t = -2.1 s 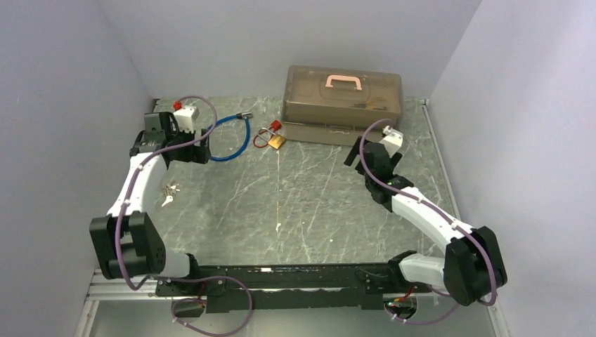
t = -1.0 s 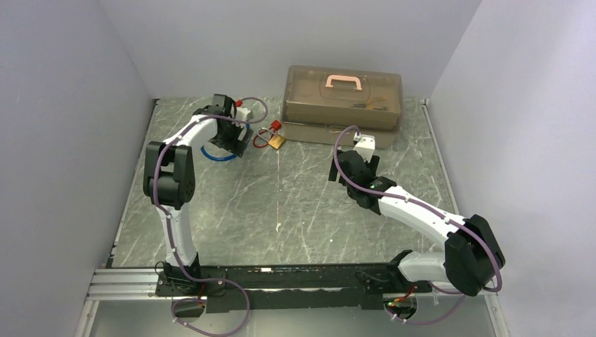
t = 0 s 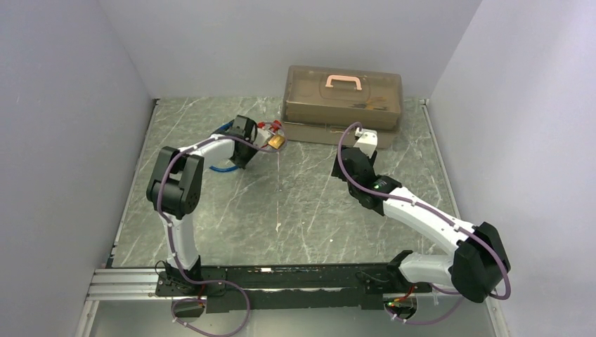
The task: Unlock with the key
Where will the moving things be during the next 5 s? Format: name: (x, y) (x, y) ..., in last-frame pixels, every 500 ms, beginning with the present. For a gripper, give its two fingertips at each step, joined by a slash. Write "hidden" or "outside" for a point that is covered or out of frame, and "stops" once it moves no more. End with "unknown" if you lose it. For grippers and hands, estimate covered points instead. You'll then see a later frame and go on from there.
blue cable lock: (230, 146) (255, 180) (266, 190) (266, 190) (266, 190) (266, 190) (282, 193) (315, 191) stops
brass padlock: (273, 139) (273, 139) (273, 139) (273, 139) (273, 139) (275, 140) (273, 142) hidden (273, 176) stops
red cable padlock: (266, 134) (266, 134) (266, 134) (266, 134) (266, 134) (266, 134) (264, 138) (257, 147) (256, 167) (255, 180) (255, 180)
robot's left gripper: (241, 166)/(242, 166) (271, 205)/(273, 209) (259, 178)/(269, 196) (238, 131)/(257, 139) (245, 127)/(264, 135) (245, 123)/(263, 135) (238, 130)/(254, 145) (248, 144)/(259, 163) (255, 159)/(265, 179) (240, 134)/(255, 151) (210, 154)/(228, 169)
robot's right gripper: (339, 162)/(357, 165) (350, 158)/(368, 162) (349, 158)/(370, 162) (302, 173)/(323, 171) (286, 176)/(305, 174) (290, 179)/(299, 179) (308, 187)/(315, 187) (342, 184)/(348, 186) (342, 167)/(351, 171) (323, 143)/(332, 145) (315, 134)/(325, 136)

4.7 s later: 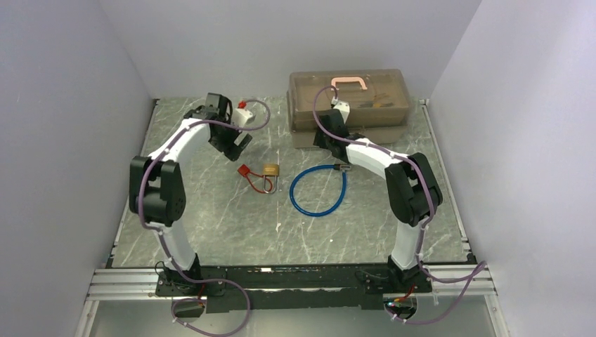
blue cable lock: (319, 190) (319, 190) (324, 194) (326, 193) (333, 176) stops
brass padlock: (271, 177) (271, 177) (279, 177) (282, 178) (281, 177) (281, 175) (294, 187) stops
red cable padlock: (255, 180) (255, 180) (275, 192) (286, 208) (289, 212) stops
robot's left gripper: (219, 144)/(237, 159) (216, 150)/(232, 167) (239, 156)/(252, 175) (263, 170)/(272, 191) (257, 169)/(266, 190) (250, 146)/(262, 165) (267, 163)/(277, 185) (157, 156)/(180, 166) (146, 184)/(165, 189) (138, 186)/(152, 189) (152, 179)/(166, 187)
robot's right gripper: (318, 138)/(327, 140) (321, 150)/(333, 153) (335, 181)/(351, 184) (346, 182)/(351, 184) (356, 178)/(365, 183) (357, 174)/(369, 181) (356, 175)/(367, 181) (330, 176)/(342, 178) (323, 176)/(329, 176) stops

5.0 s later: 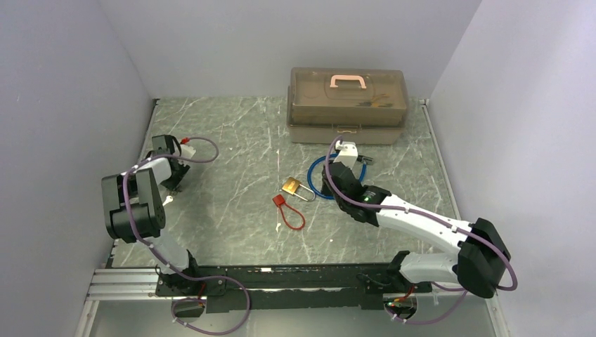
silver keys on a ring: (174, 191) (186, 196) (197, 201) (204, 204) (204, 204) (204, 204) (231, 212) (240, 215) stops
small silver key pair: (169, 197) (177, 203) (185, 208) (190, 211) (190, 211) (190, 211) (190, 211) (190, 211) (190, 211) (196, 211) (207, 209)
robot's left gripper: (154, 179)/(167, 187) (179, 187)/(188, 198) (186, 165)/(200, 178) (160, 185)/(176, 196) (174, 195)/(183, 206) (190, 194)/(194, 203) (224, 202)/(226, 211) (212, 182)/(217, 193) (172, 205)/(175, 213) (181, 206)/(182, 209) (205, 207)/(206, 210)
robot's right gripper: (324, 177)/(326, 178) (331, 174)/(334, 174) (331, 173)/(334, 173) (258, 171)/(271, 167) (260, 174)/(274, 167) (288, 168)/(301, 164) (308, 166)/(320, 164) (310, 168)/(323, 166) stops

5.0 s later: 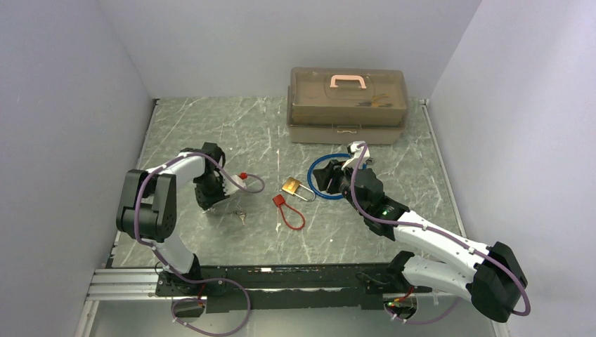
silver keys on a ring: (240, 215) (246, 217) (251, 220) (251, 220) hidden hidden (251, 220) stops
small silver key pair: (209, 209) (228, 215) (248, 221) (249, 221) hidden hidden hidden hidden hidden hidden hidden
robot's left gripper: (207, 208)/(207, 210) (254, 217)/(254, 219) (230, 169)/(235, 177) (194, 185)/(205, 191) (184, 183)/(202, 191) (180, 182)/(202, 192) (181, 185)/(203, 195) stops
robot's right gripper: (314, 170)/(326, 168) (318, 168)/(329, 167) (300, 179)/(315, 175) (243, 211)/(256, 200) (247, 223)/(256, 214) (252, 222)/(257, 217) (248, 220)/(253, 215) (244, 220)/(252, 212) (240, 217)/(247, 211) (244, 214)/(245, 213) (244, 209)/(244, 209)

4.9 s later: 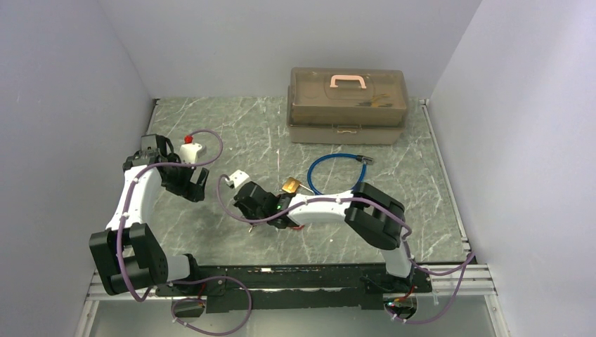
small silver key pair: hidden hidden (243, 184) (243, 183) (242, 181) (247, 182) (252, 185) (253, 189) (253, 192) (253, 191) (256, 187)
robot's left gripper: (182, 188)/(203, 198) (199, 176)/(217, 190) (229, 179)/(232, 211) (247, 181)/(245, 207) (248, 181)/(247, 189) (250, 185)/(250, 185) (247, 184)/(247, 184) (250, 191)/(250, 191) (249, 193)/(249, 193) (250, 194)/(250, 194) (249, 178)/(249, 197)
robot's right gripper: (245, 211)/(245, 211) (240, 192)/(240, 192) (243, 177)/(243, 176) (241, 176)/(241, 176) (243, 173)/(243, 173) (247, 176)/(247, 176) (259, 174)/(261, 172) (258, 177)/(271, 157) (249, 194)/(254, 179) (252, 187)/(253, 186) (265, 191)/(265, 191)

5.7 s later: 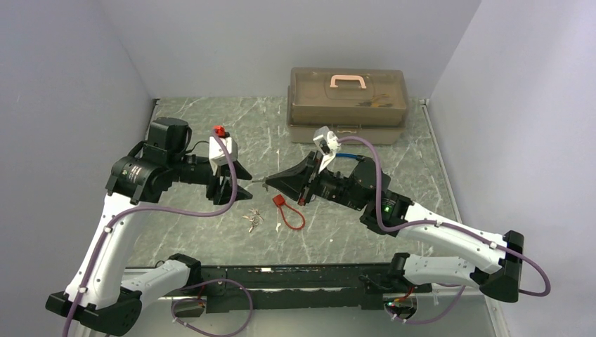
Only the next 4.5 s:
small silver key pair: (262, 182) (261, 179) (260, 176) (256, 182) (259, 187) (263, 192) (268, 196) (281, 195) (309, 186) (338, 177)
robot's left gripper: (251, 178)/(252, 196) (254, 189)/(254, 190) (252, 180)/(252, 180) (252, 184)/(252, 184) (251, 189)/(251, 189) (251, 190)/(251, 190) (252, 182)/(252, 196) (254, 171)/(255, 201) (278, 170)/(270, 196) (305, 171)/(295, 193)
robot's right gripper: (266, 179)/(266, 179) (261, 183)/(262, 183) (266, 179)/(270, 172) (261, 179)/(265, 164) (260, 189)/(261, 177) (256, 187)/(256, 186) (260, 189)/(261, 189) (285, 202)/(285, 202) (322, 186)/(322, 186) (342, 175)/(342, 174)

